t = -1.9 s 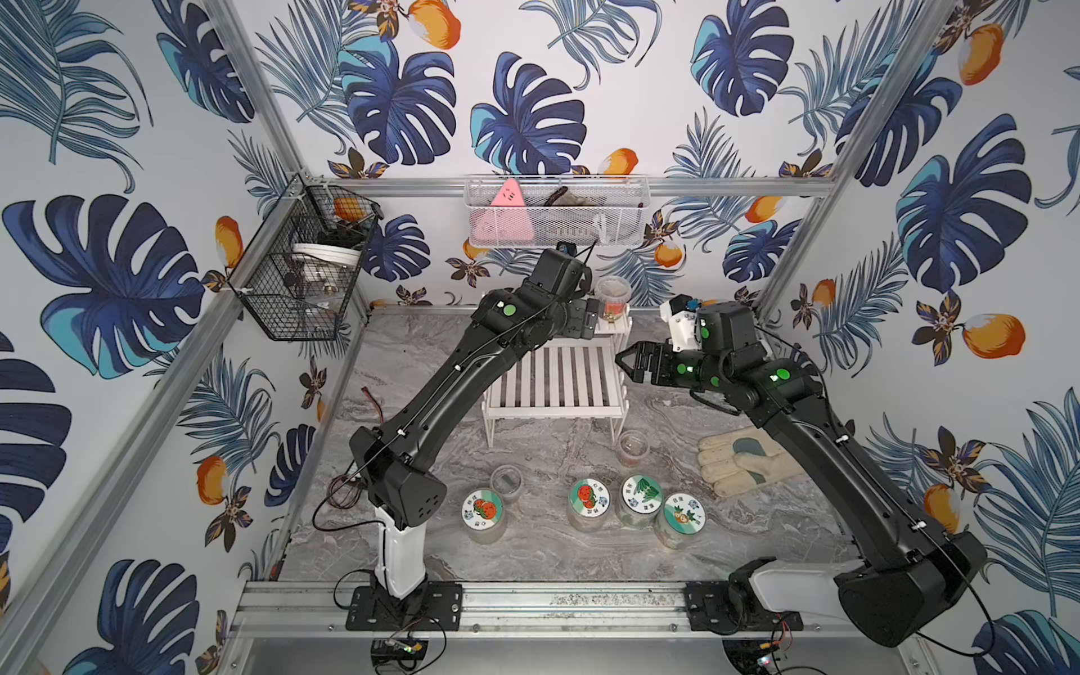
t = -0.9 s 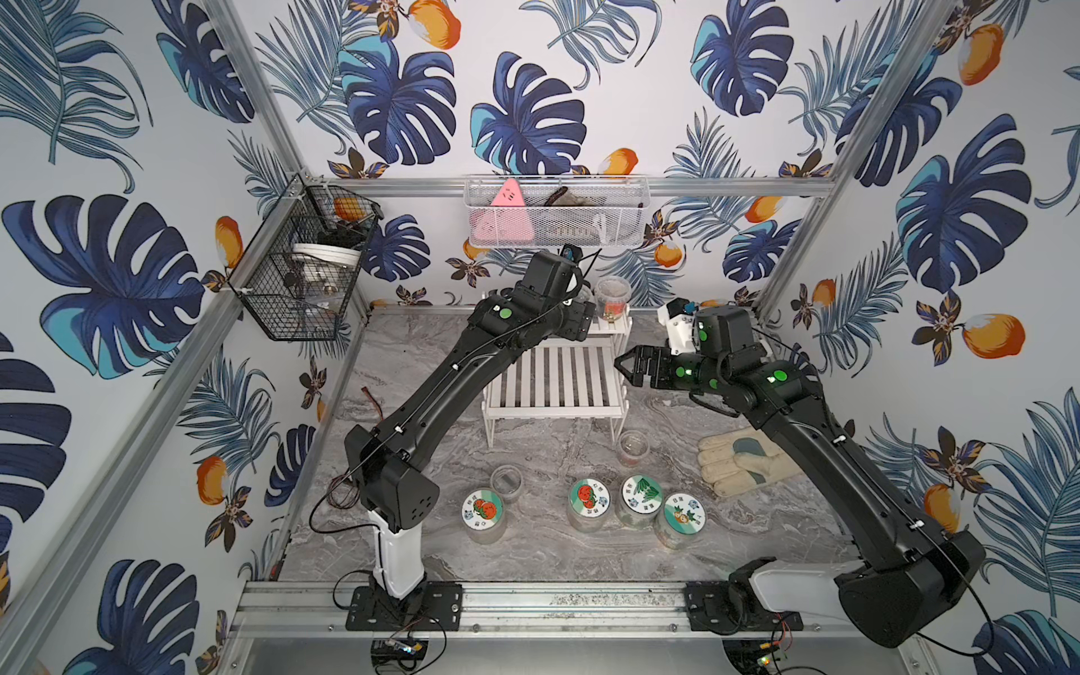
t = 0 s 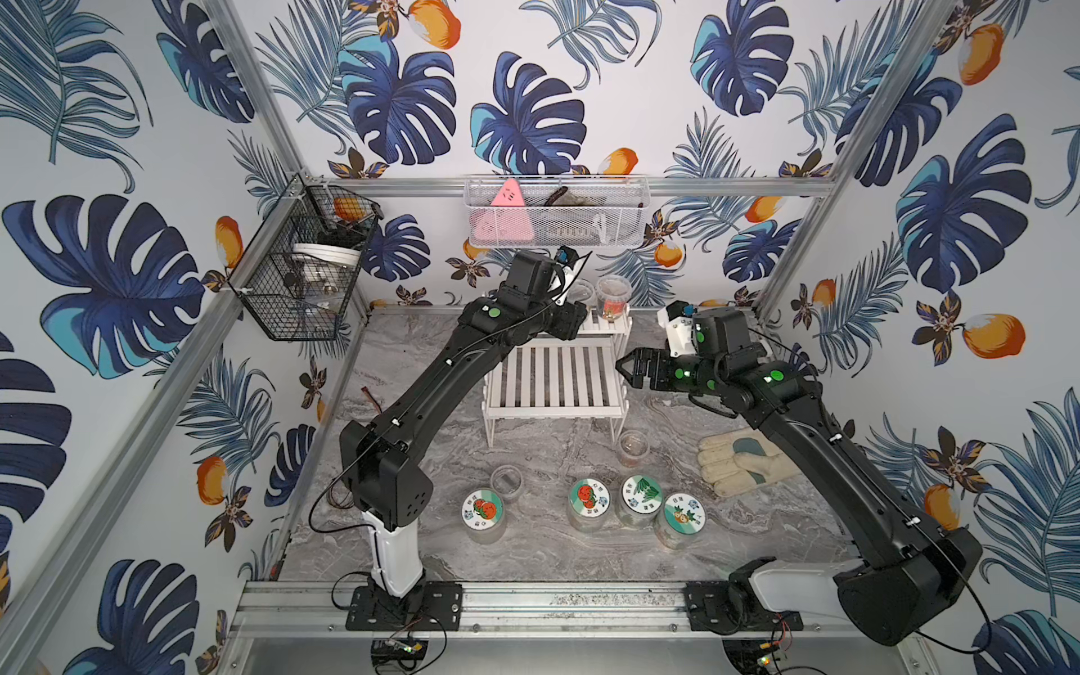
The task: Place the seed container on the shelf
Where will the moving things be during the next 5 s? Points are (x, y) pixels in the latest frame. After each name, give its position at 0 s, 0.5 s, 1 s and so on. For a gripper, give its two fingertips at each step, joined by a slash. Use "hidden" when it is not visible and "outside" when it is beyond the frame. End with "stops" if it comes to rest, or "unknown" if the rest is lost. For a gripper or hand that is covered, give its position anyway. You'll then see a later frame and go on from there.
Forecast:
robot's left gripper: (559, 302)/(585, 314) (556, 304)/(583, 315) (555, 302)/(581, 314) (553, 303)/(579, 314) (545, 310)/(577, 324) (534, 361)/(568, 375) (570, 438)/(609, 461) (573, 444)/(615, 464) (579, 447)/(620, 465) (575, 446)/(615, 463) (591, 448)/(634, 466)
robot's right gripper: (617, 365)/(654, 368) (617, 366)/(654, 369) (618, 366)/(655, 369) (619, 365)/(657, 368) (621, 367)/(660, 370) (639, 409)/(676, 415) (643, 424)/(670, 443) (633, 430)/(660, 448) (624, 428)/(649, 444) (613, 442)/(634, 454) (646, 436)/(681, 451)

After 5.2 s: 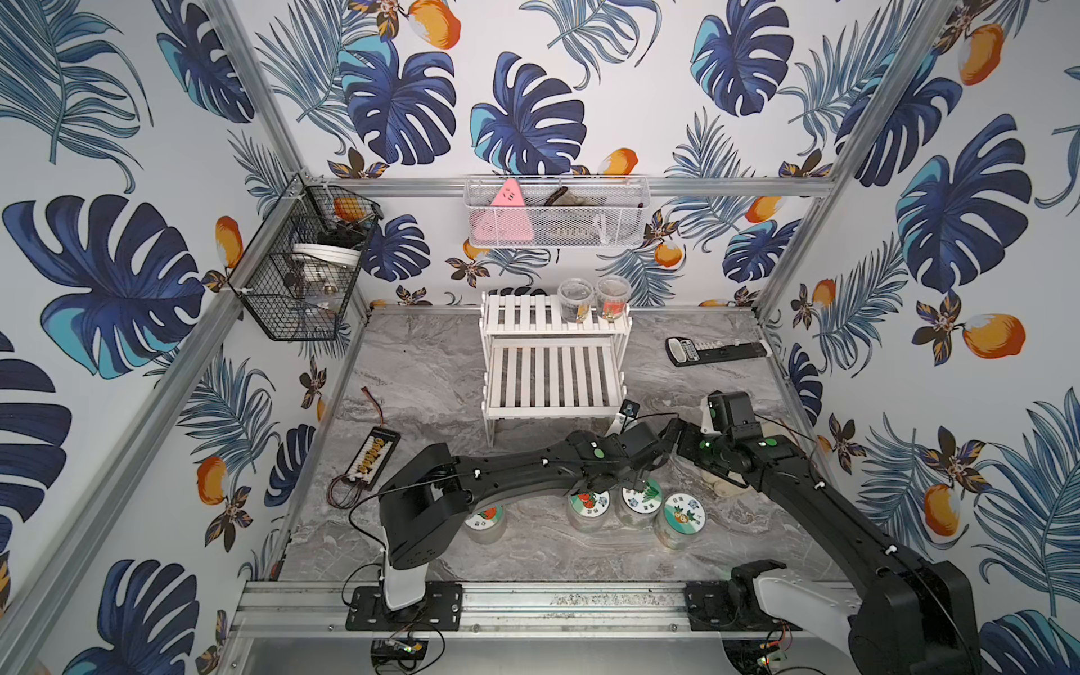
jar with green vegetable lid: (640, 499) (640, 499) (640, 499) (639, 502) (638, 508) (638, 515) stops
robot's left gripper: (595, 447)/(639, 464) (602, 445)/(644, 462) (599, 445)/(639, 458) (600, 446)/(635, 458) (602, 448)/(635, 461) (610, 458)/(642, 474) (609, 454)/(646, 473) (611, 456)/(643, 472) (612, 447)/(645, 465) (587, 430)/(622, 450) (551, 394)/(588, 413)
robot's right gripper: (658, 437)/(696, 455) (668, 442)/(707, 462) (666, 446)/(706, 465) (665, 447)/(704, 465) (665, 446)/(704, 464) (667, 444)/(706, 462) (669, 445)/(709, 464) (668, 445)/(708, 464) (669, 435)/(709, 453) (660, 426)/(697, 441) (625, 425)/(656, 430)

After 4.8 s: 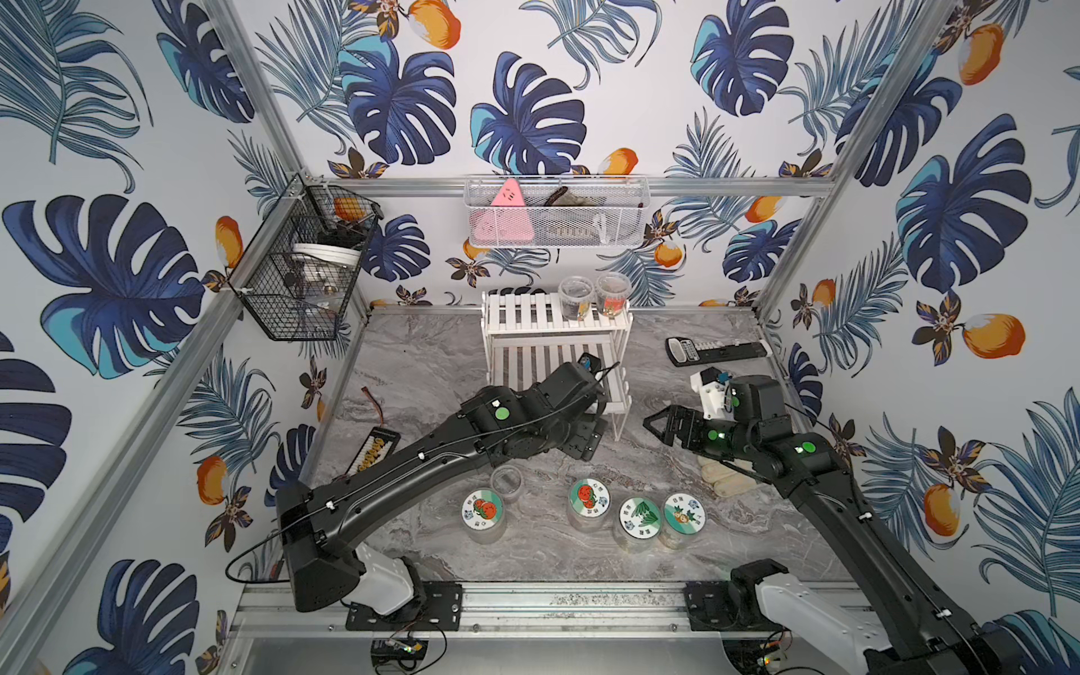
robot's left gripper: (562, 412)/(598, 432) (529, 353)/(567, 370) (514, 317)/(552, 330) (510, 303)/(546, 314) (514, 296)/(549, 308) (518, 293)/(552, 305) (514, 291)/(553, 304) (505, 289)/(548, 303) (509, 299)/(546, 310) stops
robot's right gripper: (644, 423)/(677, 434) (596, 421)/(629, 416) (571, 392)/(609, 381) (575, 372)/(616, 364) (572, 377)/(613, 371) (569, 370)/(609, 366) (564, 353)/(604, 350) stops

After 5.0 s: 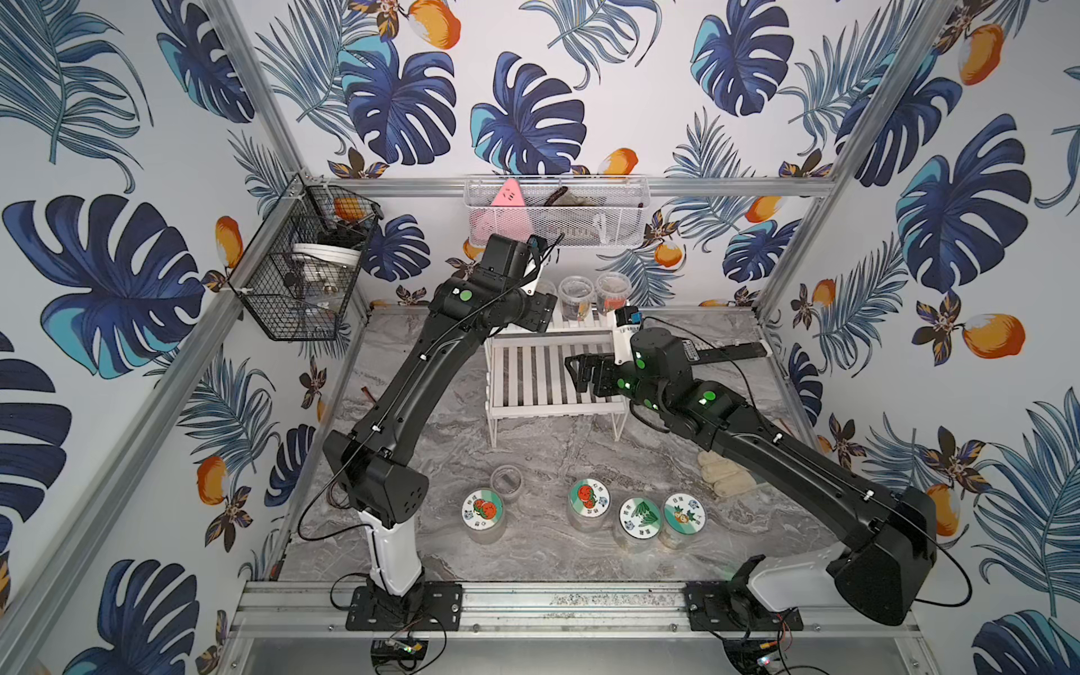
robot's left gripper: (517, 295)/(550, 309) (517, 297)/(550, 310) (518, 298)/(550, 311) (519, 298)/(551, 310) (517, 296)/(549, 309) (516, 296)/(550, 309) (512, 296)/(551, 311) (502, 302)/(547, 318) (487, 330)/(533, 346) (464, 406)/(510, 411) (461, 455)/(503, 457)
robot's right gripper: (566, 361)/(606, 358) (567, 362)/(607, 359) (568, 363)/(607, 360) (568, 363)/(607, 360) (568, 363)/(608, 360) (569, 362)/(609, 359) (570, 362)/(610, 360) (571, 366)/(610, 362) (577, 396)/(614, 386) (566, 453)/(587, 437) (553, 475)/(577, 453)

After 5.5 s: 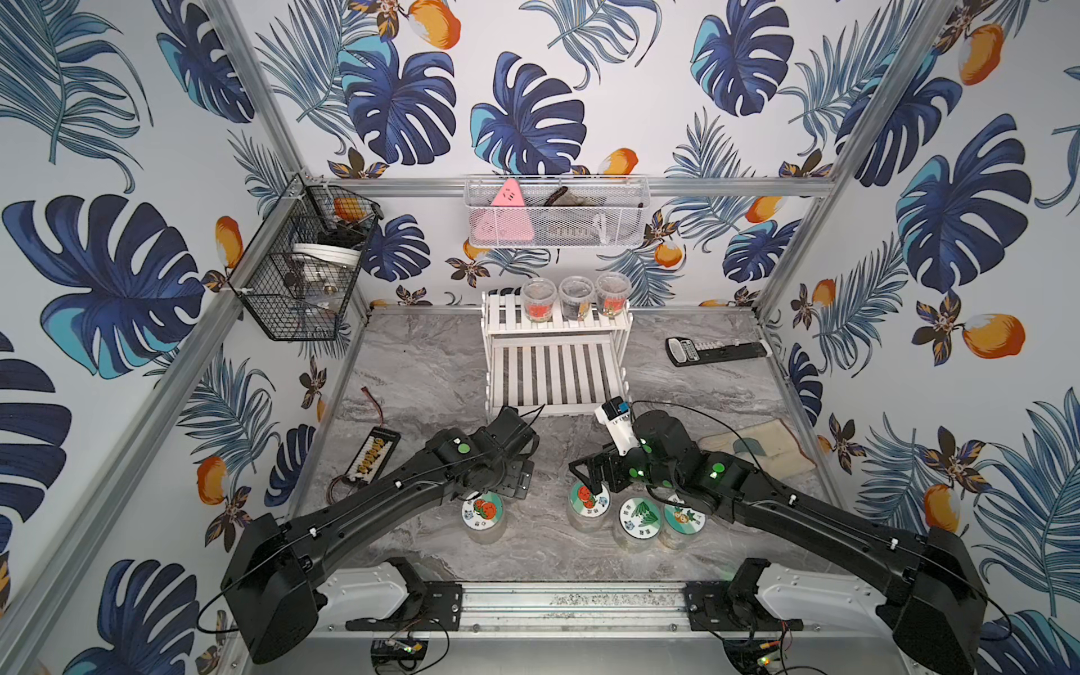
robot's left gripper: (481, 466)/(523, 479) (484, 471)/(526, 486) (489, 474)/(525, 487) (505, 476)/(539, 490) (516, 472)/(555, 482) (516, 463)/(555, 488) (519, 458)/(553, 485) (522, 461)/(550, 484) (521, 461)/(551, 479) (511, 466)/(544, 479) (509, 464)/(548, 482)
robot's right gripper: (570, 467)/(602, 450) (568, 469)/(601, 454) (564, 475)/(596, 460) (573, 470)/(608, 458) stops

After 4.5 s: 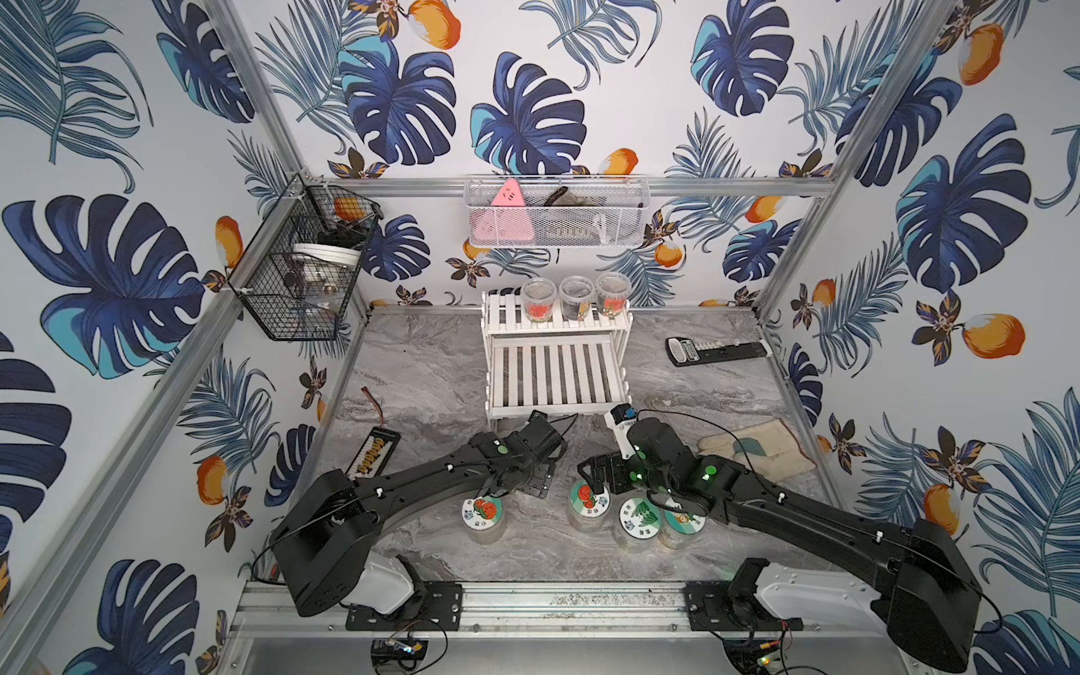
robot's left gripper: (511, 465)/(544, 478) (508, 464)/(548, 482) (511, 464)/(545, 482) (512, 464)/(544, 481) (508, 464)/(543, 483) (508, 467)/(540, 484) (510, 455)/(542, 471) (503, 424)/(539, 442) (497, 395)/(534, 414) (482, 350)/(521, 367) (468, 320)/(508, 335)
robot's right gripper: (579, 468)/(615, 459) (579, 469)/(616, 459) (579, 470)/(616, 460) (578, 471)/(614, 461) (577, 469)/(613, 459) (576, 469)/(613, 459) (577, 467)/(614, 457) (573, 448)/(609, 436) (560, 431)/(596, 417) (545, 399)/(581, 383) (536, 388)/(574, 372)

